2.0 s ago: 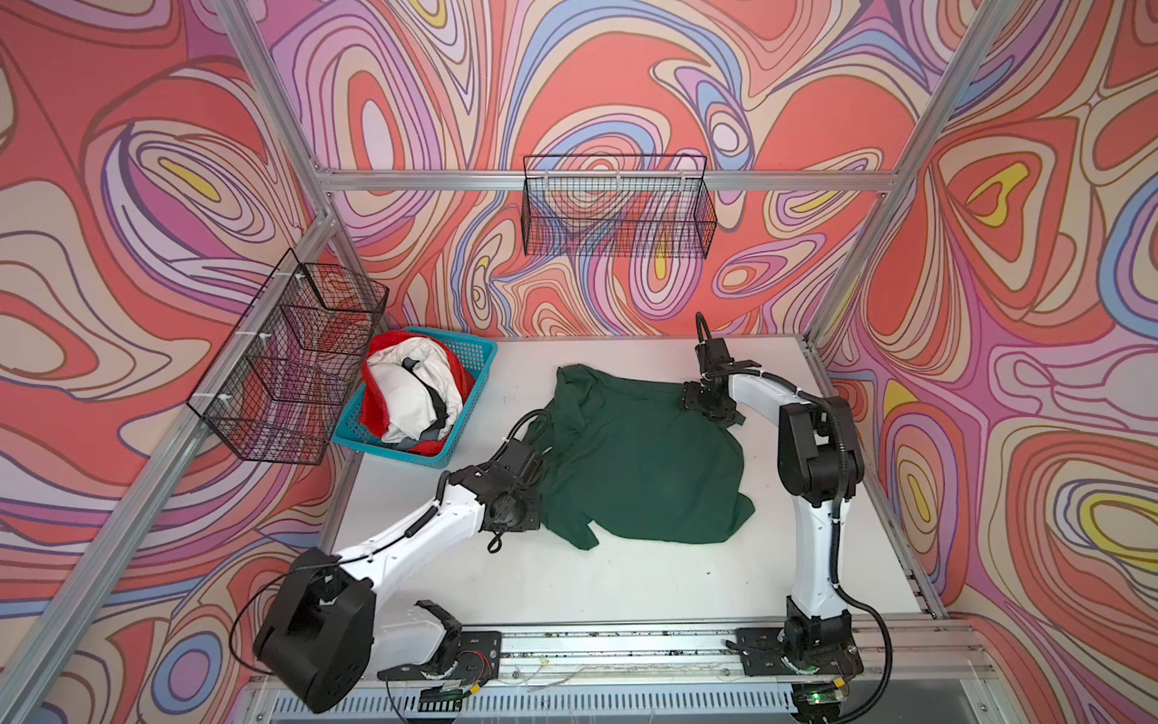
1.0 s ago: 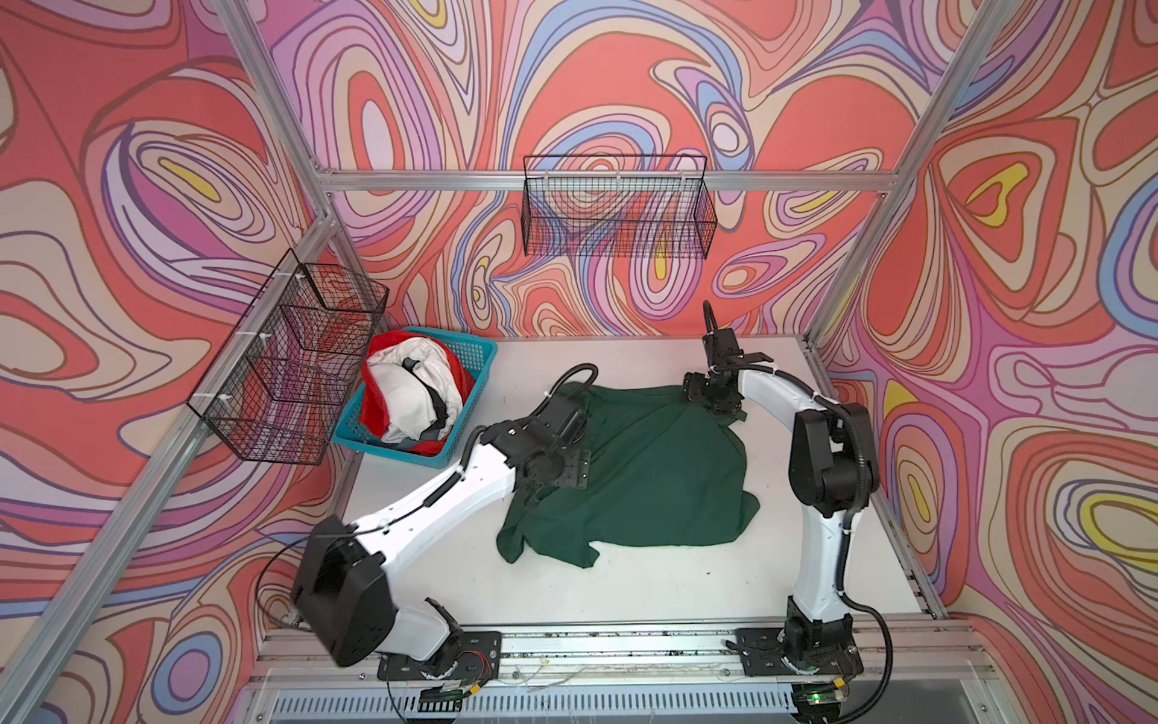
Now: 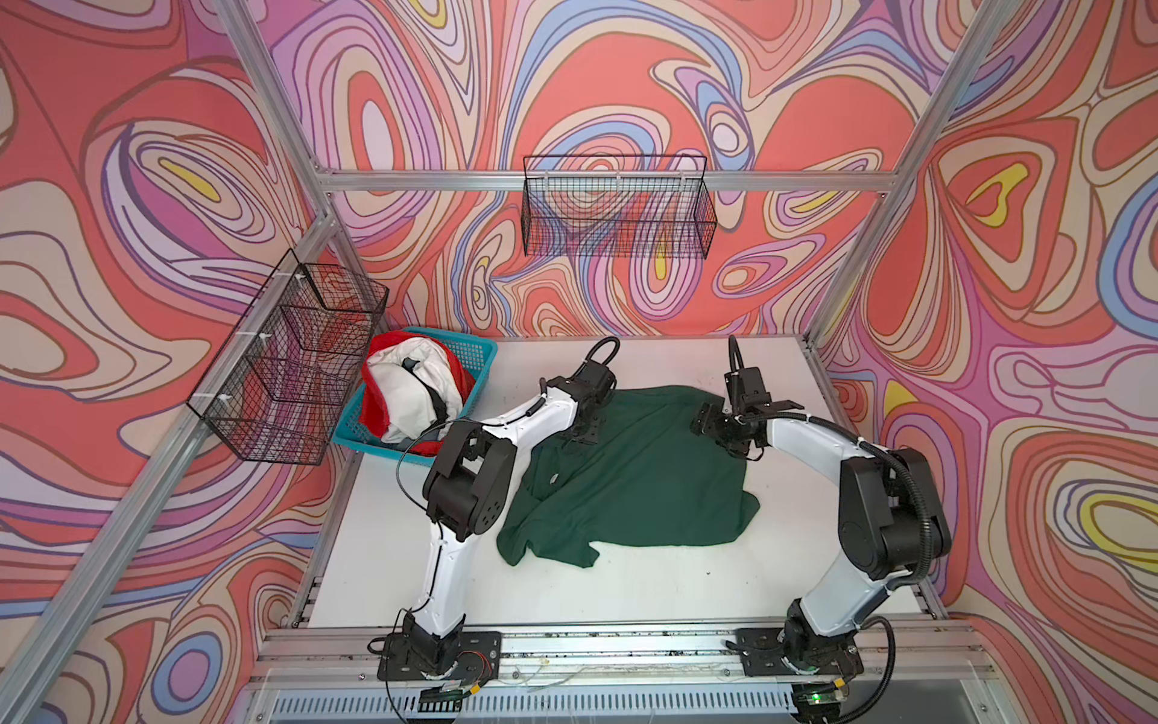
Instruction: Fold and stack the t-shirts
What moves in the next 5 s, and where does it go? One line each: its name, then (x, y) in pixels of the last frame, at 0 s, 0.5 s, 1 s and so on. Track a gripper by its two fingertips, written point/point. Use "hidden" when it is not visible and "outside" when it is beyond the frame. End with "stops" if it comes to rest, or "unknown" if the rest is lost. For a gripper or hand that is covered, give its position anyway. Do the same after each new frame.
robot's left gripper: (567, 431)/(586, 435) (564, 435)/(573, 436) (562, 441)/(579, 444) (573, 450)/(584, 452) (564, 437)/(565, 437) (511, 420)/(511, 420) (495, 384)/(509, 386) (512, 395)/(541, 398) (554, 420)/(583, 419) (572, 422)/(595, 420) (580, 419)/(590, 418)
robot's right gripper: (691, 426)/(721, 440) (691, 434)/(722, 447) (686, 445)/(717, 457) (685, 445)/(717, 457) (685, 446)/(717, 457) (685, 447)/(717, 457) (686, 449)/(718, 458) (683, 442)/(717, 454) (690, 415)/(726, 427) (698, 432)/(735, 444) (701, 437)/(737, 449)

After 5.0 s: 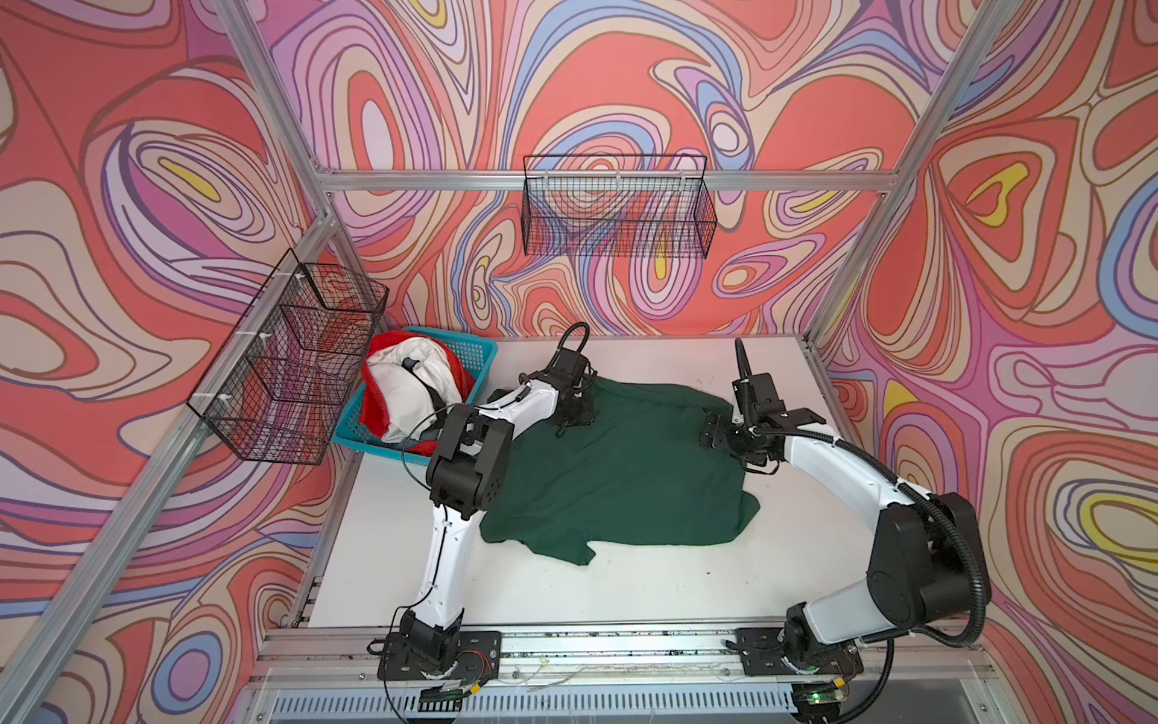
robot's left gripper: (580, 419)/(590, 418) (580, 419)/(589, 418) (582, 424)/(593, 425) (582, 422)/(588, 423) (583, 421)/(583, 421) (575, 382)/(575, 382) (569, 364)/(570, 364) (559, 355)/(560, 355) stops
robot's right gripper: (701, 437)/(737, 449) (702, 439)/(738, 451) (700, 442)/(736, 455) (700, 442)/(736, 455) (700, 449)/(736, 461) (698, 415)/(732, 425) (708, 410)/(737, 415) (717, 399)/(746, 401) (734, 406)/(754, 412) (723, 408)/(742, 415) (735, 400)/(741, 403)

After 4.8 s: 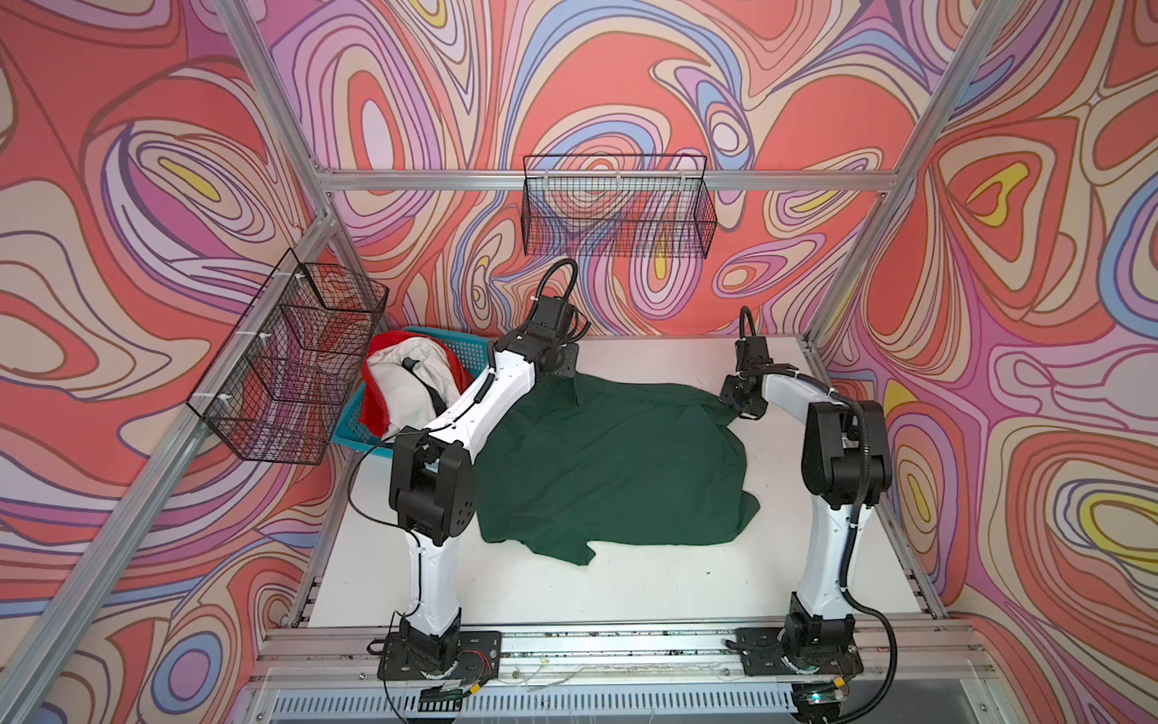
robot's left gripper: (558, 357)/(559, 357) (556, 357)/(557, 357) (542, 347)/(543, 347) (528, 323)/(529, 323) (526, 363)/(526, 363) (520, 361)/(520, 362) (511, 372)/(512, 372) (514, 398)/(514, 398) (500, 426)/(535, 424) (502, 403)/(527, 398) (507, 412)/(525, 405)
robot's right gripper: (728, 399)/(745, 405) (736, 401)/(739, 402) (739, 382)/(739, 382) (749, 349)/(749, 349) (743, 390)/(743, 390) (747, 391)/(747, 391) (746, 416)/(746, 416) (749, 421)/(749, 421) (742, 428)/(761, 438) (727, 412)/(751, 424) (665, 426)/(685, 432)

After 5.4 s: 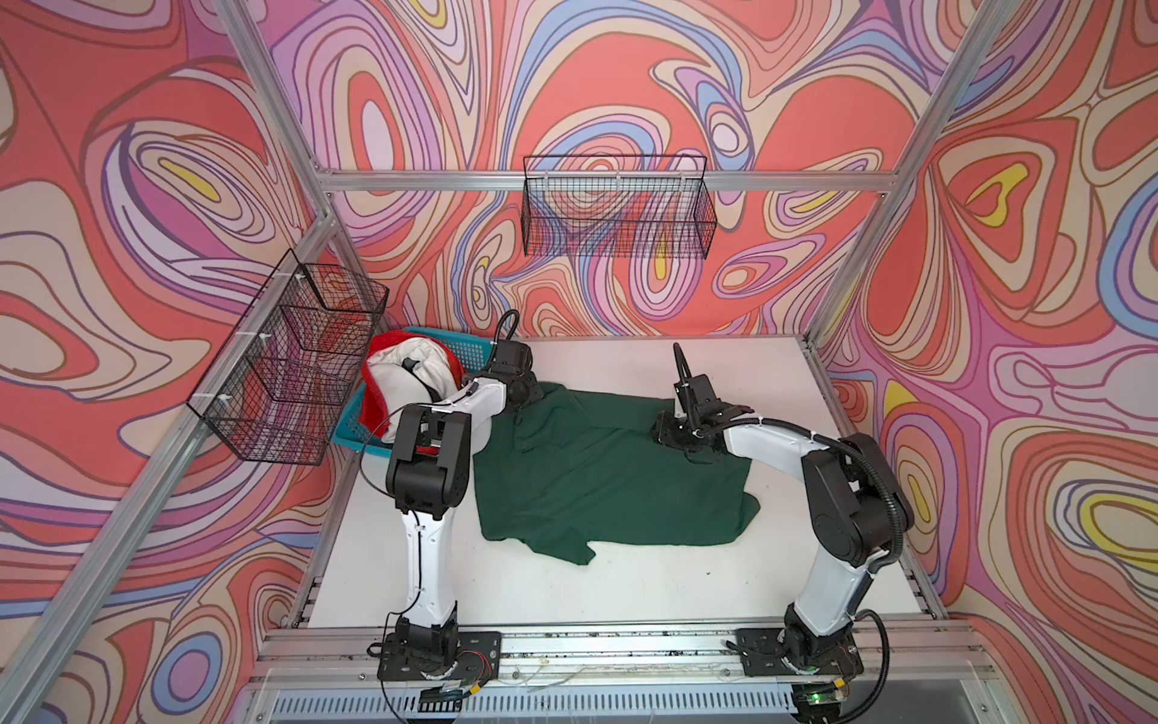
robot's left gripper: (522, 398)/(537, 391) (516, 401)/(530, 395) (507, 395)/(520, 390) (513, 393)/(521, 389) (515, 387)/(516, 387) (507, 378)/(507, 378) (513, 365)/(513, 364) (515, 387)/(530, 377) (538, 398)/(550, 389) stops
robot's right gripper: (651, 431)/(668, 436) (653, 431)/(670, 436) (655, 434)/(672, 438) (655, 435)/(673, 439) (661, 440)/(678, 444) (673, 440)/(688, 444) (680, 440)/(695, 443) (691, 439)/(705, 442) stops

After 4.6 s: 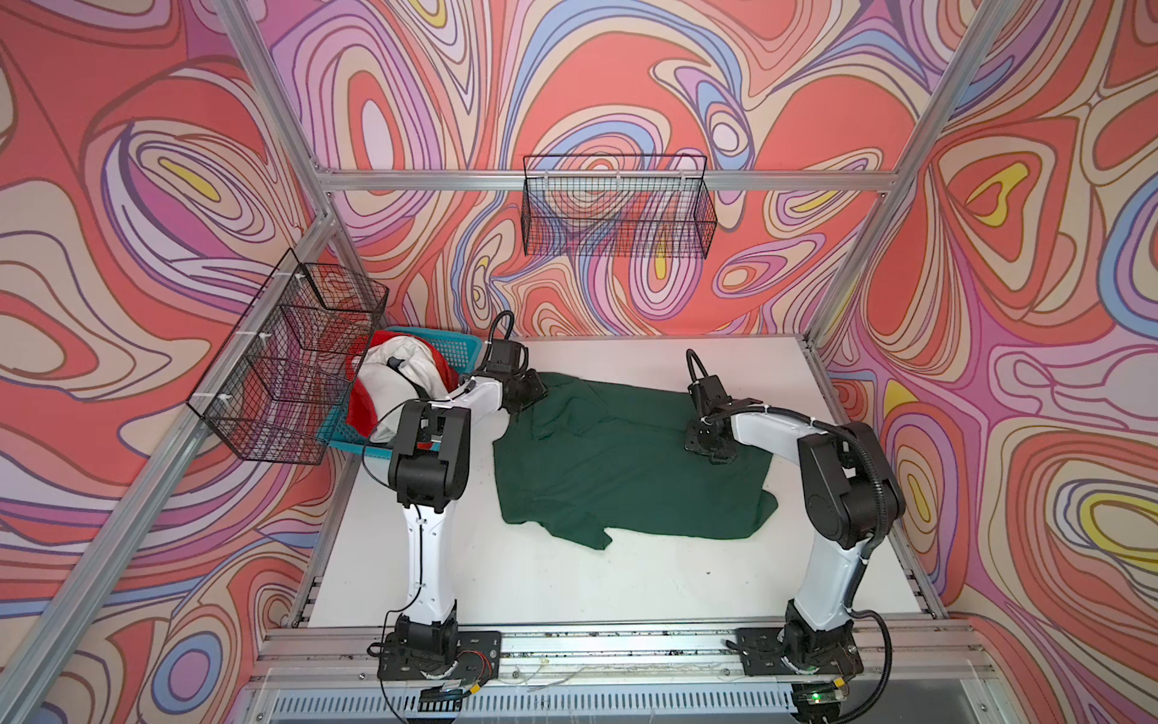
robot's left gripper: (535, 398)/(548, 390) (537, 397)/(549, 389) (538, 388)/(552, 378) (546, 378)/(550, 375) (547, 372)/(547, 372) (536, 360)/(537, 360) (530, 365)/(530, 365) (513, 377)/(531, 367) (501, 420)/(534, 406) (486, 487)/(525, 478) (508, 533)/(539, 529)
robot's right gripper: (695, 446)/(710, 449) (695, 446)/(710, 449) (695, 446)/(710, 449) (695, 446)/(710, 449) (695, 447)/(710, 449) (696, 446)/(711, 449) (698, 446)/(714, 448) (698, 429)/(730, 435) (739, 441)/(781, 456) (758, 507)/(792, 527) (766, 516)/(788, 534)

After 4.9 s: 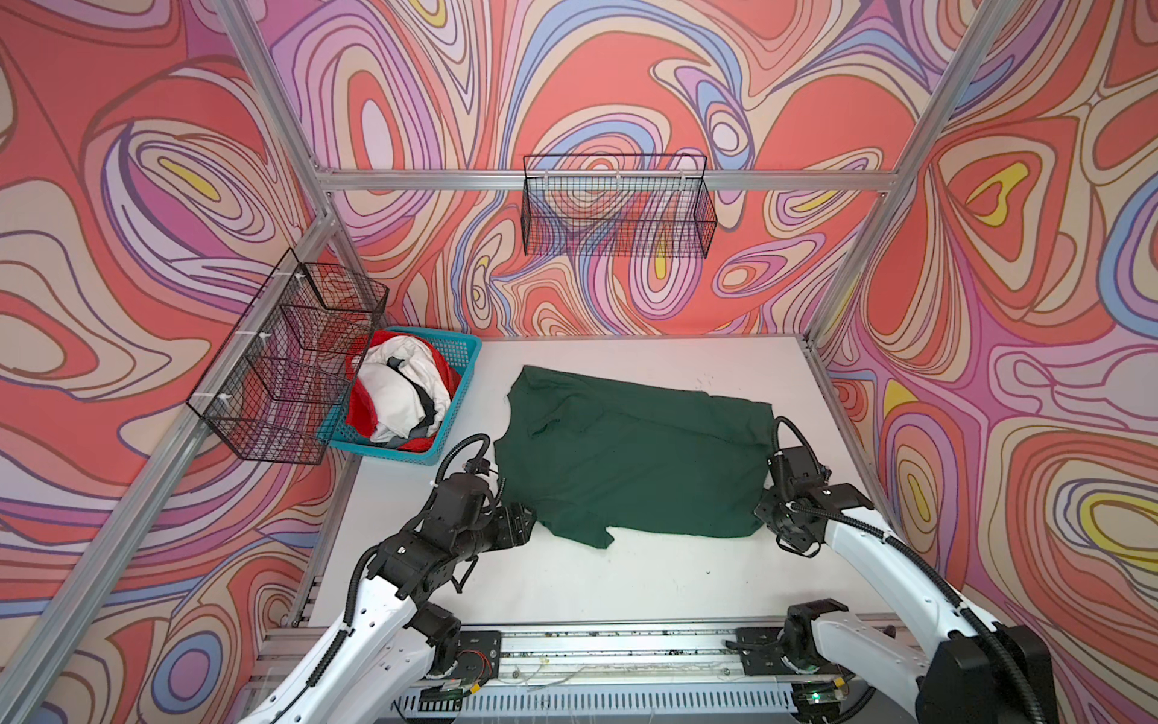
robot's left gripper: (502, 522)/(534, 516) (520, 549)/(550, 545) (530, 544)/(559, 542) (536, 524)/(565, 522) (533, 522)/(562, 520) (550, 518)/(551, 517) (549, 501)/(550, 501) (544, 508)/(545, 508) stops

